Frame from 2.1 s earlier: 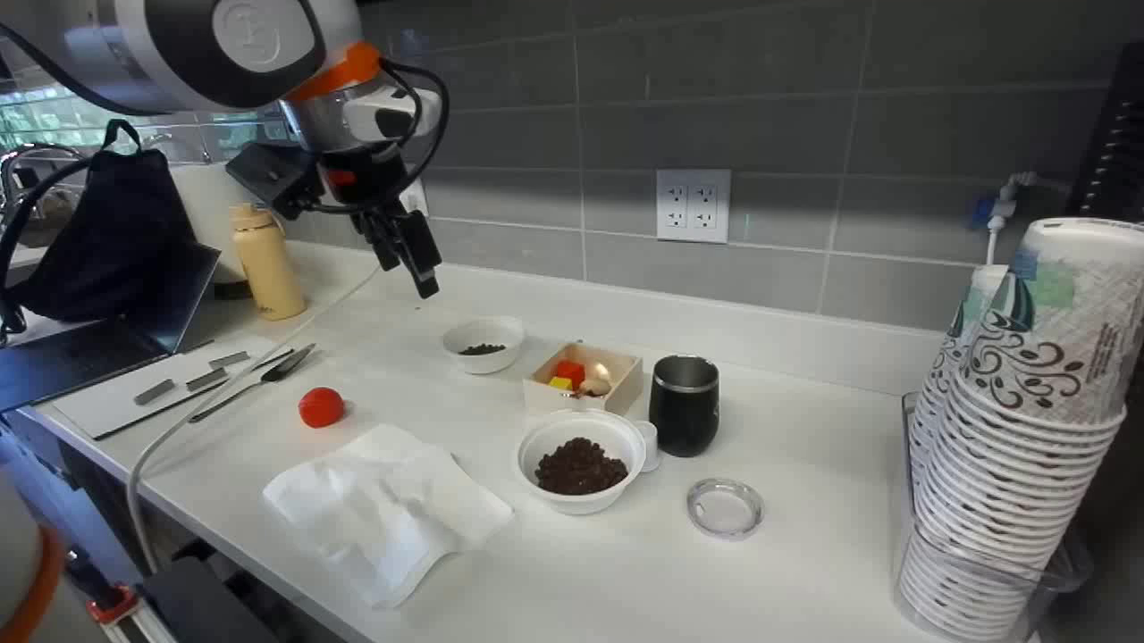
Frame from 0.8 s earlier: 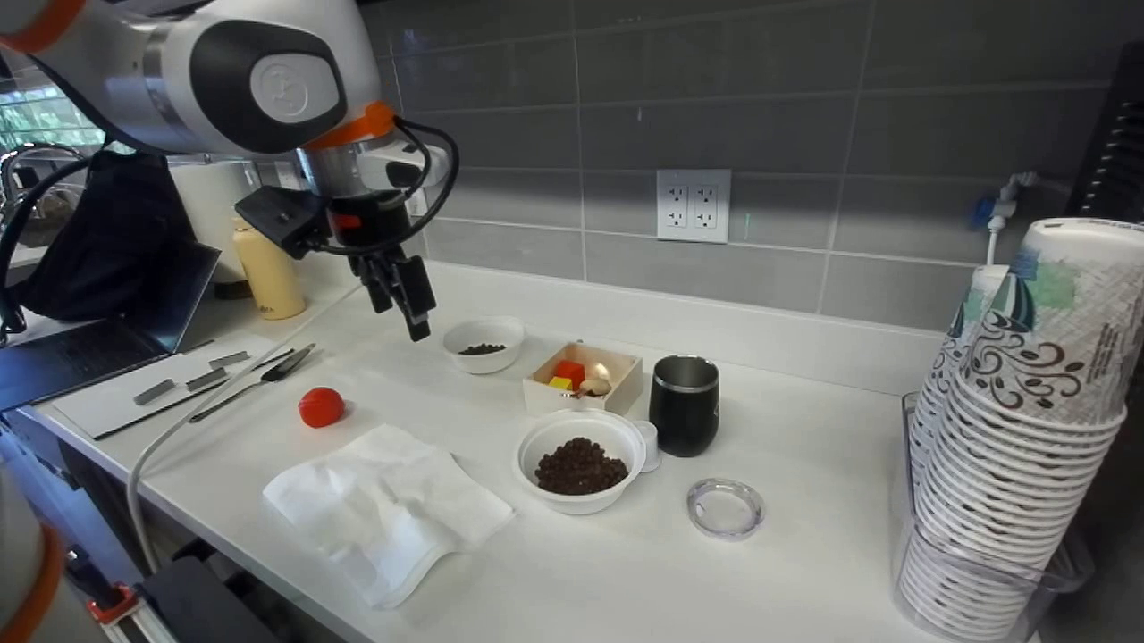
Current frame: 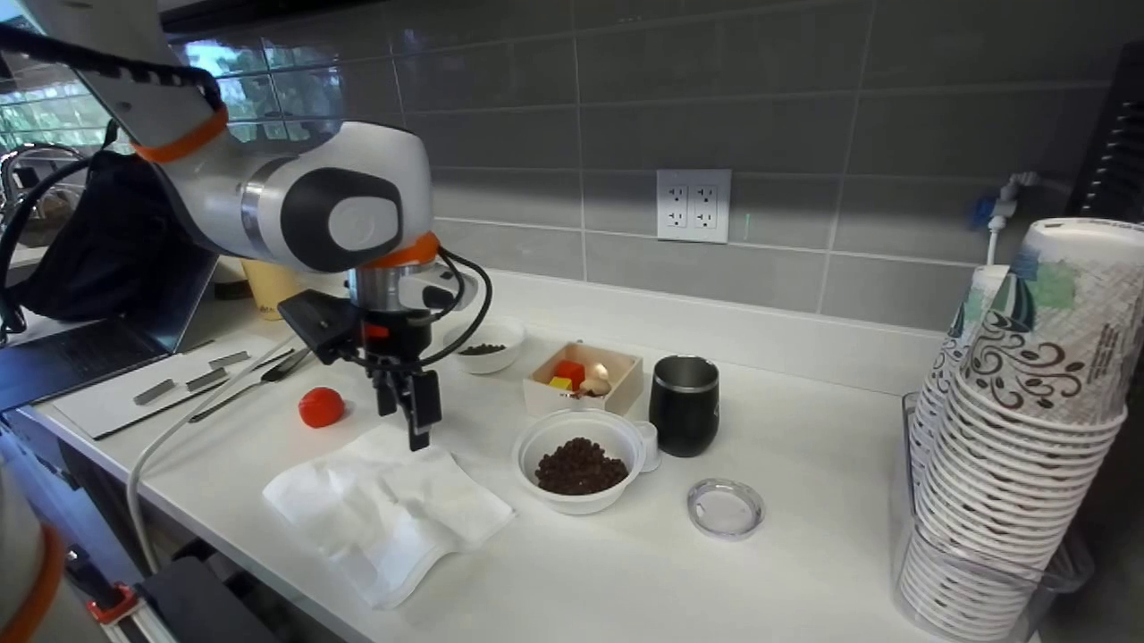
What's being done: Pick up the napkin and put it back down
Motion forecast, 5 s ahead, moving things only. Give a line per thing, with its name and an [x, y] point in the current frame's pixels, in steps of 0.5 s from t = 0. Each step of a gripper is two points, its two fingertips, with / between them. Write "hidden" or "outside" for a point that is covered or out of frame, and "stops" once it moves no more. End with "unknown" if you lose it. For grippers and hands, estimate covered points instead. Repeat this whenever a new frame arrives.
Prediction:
white paper napkin: [384, 509] [384, 509] [381, 508] [384, 499] [384, 486] [269, 494] [205, 518] [242, 553] [291, 567] [347, 550] [404, 534]
gripper: [418, 447]/[388, 416] [423, 490]/[395, 455] [415, 500]/[389, 463] [410, 488]/[398, 471] [397, 456]/[396, 454] [297, 440]/[296, 439] [232, 445]/[232, 444] [287, 492]/[287, 492] [345, 511]/[344, 512] [419, 481]/[418, 482] [428, 496]/[427, 496]

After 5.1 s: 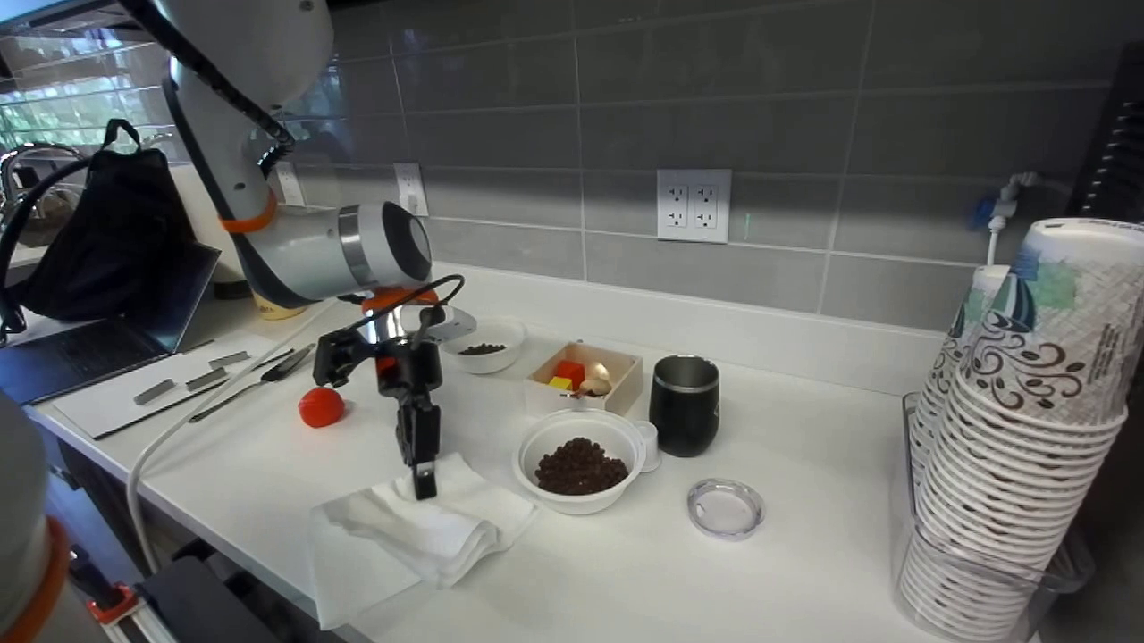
white paper napkin: [411, 532] [396, 510] [340, 480] [344, 506] [393, 515] [418, 503] [417, 484] stops
gripper: [428, 495]/[428, 495] [416, 467]/[416, 468] [363, 419]/[364, 421] [373, 452]/[373, 454] [420, 481]/[420, 482] [428, 466]/[428, 466] [431, 457]/[430, 456] [419, 431]/[412, 423] [398, 413]/[391, 398] [413, 394]/[396, 374] [465, 403]/[434, 378]

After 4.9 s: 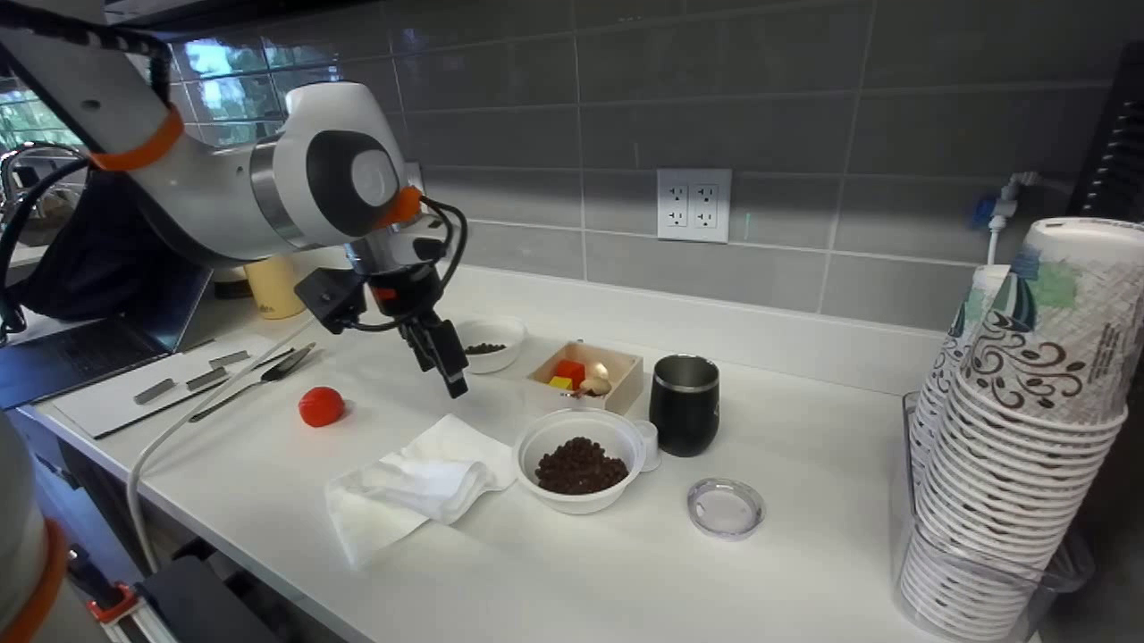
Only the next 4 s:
gripper: [458, 393]/[430, 370] [448, 423]/[412, 392] [438, 460]/[401, 423] [413, 484]/[375, 445] [392, 512]/[355, 471] [387, 530]/[349, 488] [388, 532]/[352, 490] [391, 493]/[356, 454] [395, 465]/[361, 431]

